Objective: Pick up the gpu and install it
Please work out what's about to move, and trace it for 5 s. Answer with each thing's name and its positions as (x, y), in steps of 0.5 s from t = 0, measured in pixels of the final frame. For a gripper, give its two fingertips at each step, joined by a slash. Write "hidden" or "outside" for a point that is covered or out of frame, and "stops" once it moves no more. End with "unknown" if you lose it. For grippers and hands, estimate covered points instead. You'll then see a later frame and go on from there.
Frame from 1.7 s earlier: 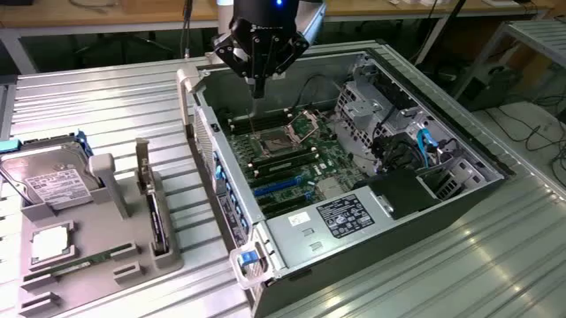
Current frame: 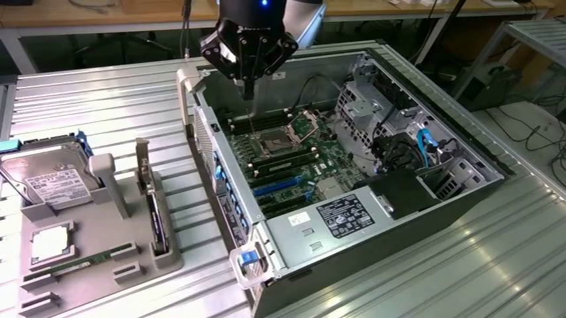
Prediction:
gripper: (248, 96)/(247, 96) (245, 96)/(244, 96) (242, 97)/(242, 97) (238, 98)/(238, 98) (234, 98)/(234, 98) (230, 99)/(229, 99) (224, 100)/(224, 100) (216, 102)/(216, 102) (208, 104)/(208, 104) (200, 105)/(200, 105) (192, 107)/(192, 107)

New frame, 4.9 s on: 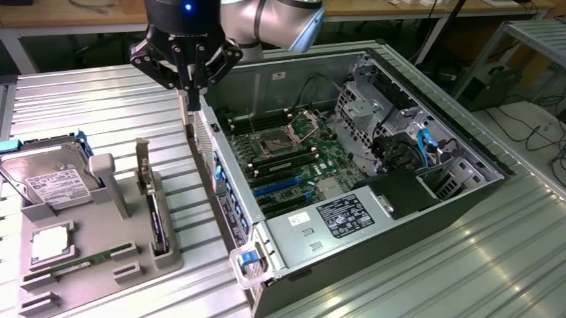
gripper: (194, 107)/(194, 107) (185, 109)/(185, 109) (172, 112)/(172, 112) (165, 116)/(164, 116) (158, 122)/(158, 122) (147, 128)/(147, 128) (133, 133)/(133, 133) (126, 136)/(125, 136) (125, 136)/(125, 136) (125, 136)/(125, 136) (129, 136)/(120, 137)

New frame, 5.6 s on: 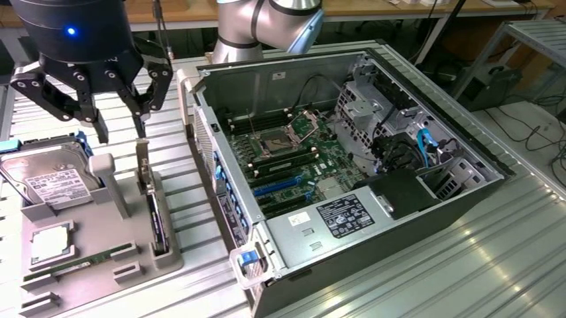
gripper: (139, 133)/(108, 138) (146, 131)/(100, 138) (151, 135)/(96, 144) (153, 144)/(99, 154) (155, 149)/(102, 160) (158, 161)/(106, 174) (161, 170)/(110, 183) (169, 173)/(119, 186) (170, 177)/(122, 190) (171, 181)/(123, 194) (171, 181)/(124, 194)

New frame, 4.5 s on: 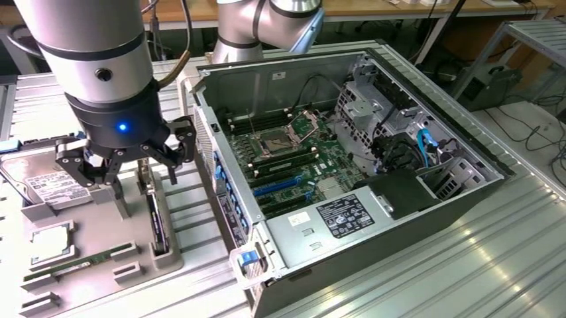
gripper: (171, 181)/(123, 194) (171, 181)/(124, 194) (171, 185)/(125, 198) (171, 189)/(126, 202) (172, 193)/(128, 205) (173, 196)/(129, 209) (173, 200)/(130, 212) (173, 202)/(131, 214) (174, 205)/(132, 217) (175, 209)/(134, 222) (171, 212)/(140, 222)

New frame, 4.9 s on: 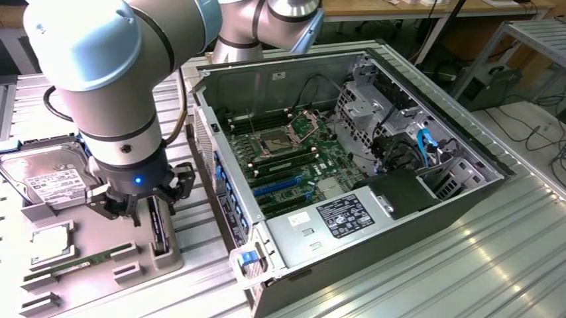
graphics card with metal bracket: (153, 202) (153, 202) (153, 202) (153, 202) (153, 202) (153, 202) (151, 199) (150, 196) (148, 191) (145, 183) (142, 174)
gripper: (172, 212)/(139, 222) (169, 213)/(141, 222) (166, 215)/(145, 221) (163, 216)/(149, 220) (162, 216)/(150, 220) (162, 216)/(150, 220) (162, 216)/(150, 220) (160, 211)/(148, 214) (157, 203)/(145, 207) (155, 195)/(142, 199) (151, 186)/(138, 189)

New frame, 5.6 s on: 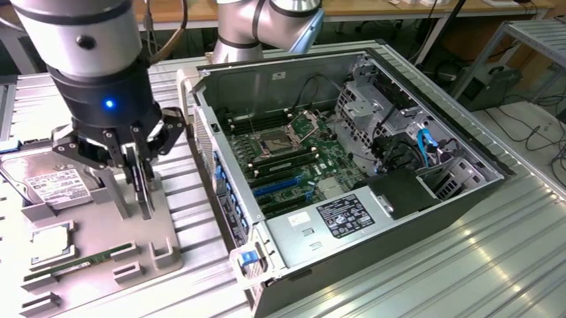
graphics card with metal bracket: (138, 163) (134, 153) (129, 143) (125, 133) (121, 120) (128, 119) (139, 117) (151, 114) (163, 112) (175, 111) (186, 109)
gripper: (148, 174)/(133, 178) (144, 162)/(129, 166) (139, 149)/(123, 152) (134, 133)/(117, 136) (131, 123)/(113, 126) (136, 122)/(119, 125) (151, 120)/(134, 123) (161, 118)/(145, 121) (170, 116)/(154, 120) (182, 115)/(166, 118) (192, 113)/(176, 116)

